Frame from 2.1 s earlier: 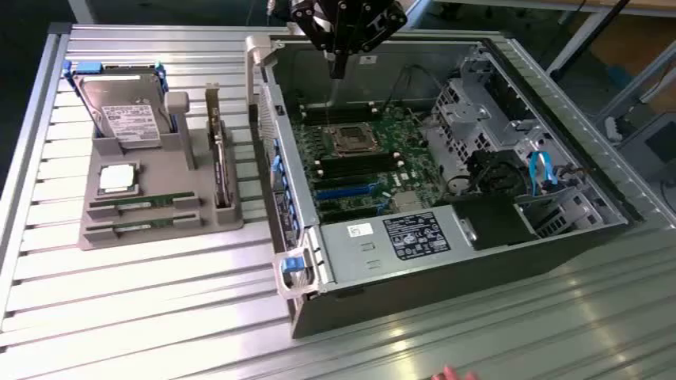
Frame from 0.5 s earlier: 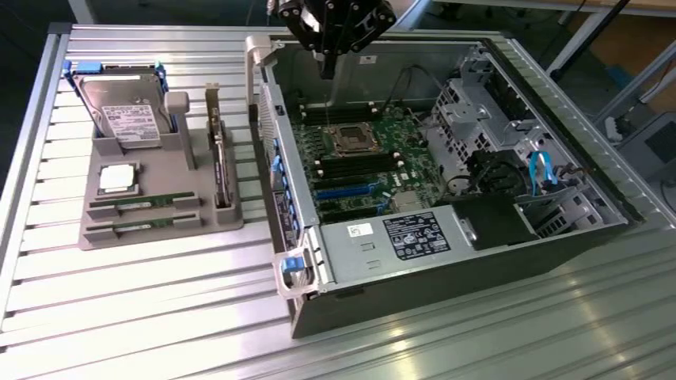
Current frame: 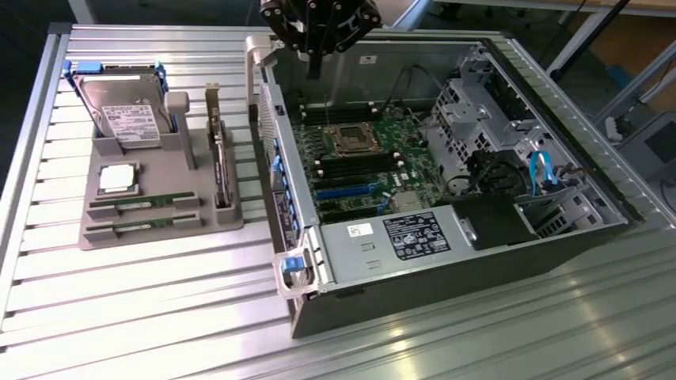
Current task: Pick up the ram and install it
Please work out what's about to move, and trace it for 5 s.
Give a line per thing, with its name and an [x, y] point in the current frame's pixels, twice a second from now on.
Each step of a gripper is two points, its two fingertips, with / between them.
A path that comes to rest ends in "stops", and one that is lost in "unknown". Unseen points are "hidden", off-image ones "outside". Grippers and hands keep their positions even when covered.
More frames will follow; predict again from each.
black robot gripper: [311, 78]/[317, 78] [296, 78]/[303, 78] [285, 79]/[291, 79] [275, 79]/[281, 79] [262, 80]/[268, 80] [248, 80]/[255, 80] [238, 80]/[246, 80] [227, 80]/[235, 80] [215, 81]/[223, 81] [204, 82]/[211, 82] [187, 82]/[195, 82]

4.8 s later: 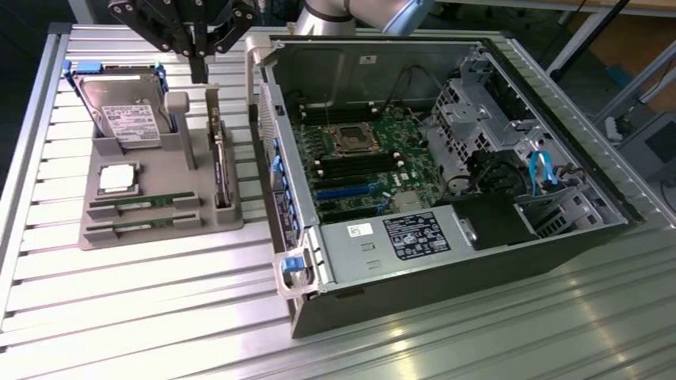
black robot gripper: [196, 82]/[204, 82] [178, 83]/[185, 83] [165, 83]/[173, 83] [147, 84]/[155, 84] [128, 84]/[135, 84] [117, 85]/[124, 85] [109, 86]/[117, 86] [108, 88]/[115, 88] [106, 89]/[113, 89] stops

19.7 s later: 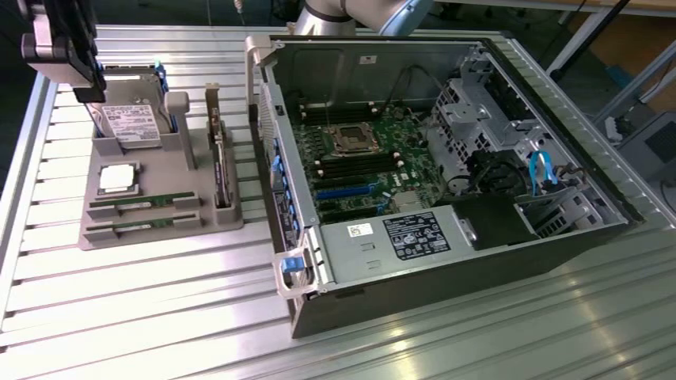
black robot gripper: [91, 101]/[93, 97] [94, 108]/[96, 104] [98, 115]/[100, 111] [101, 122]/[103, 117] [105, 129]/[107, 124] [109, 136]/[111, 131] [113, 143]/[114, 139] [117, 150]/[118, 146] [120, 157]/[121, 153] [123, 162]/[124, 158] [126, 169]/[127, 165]

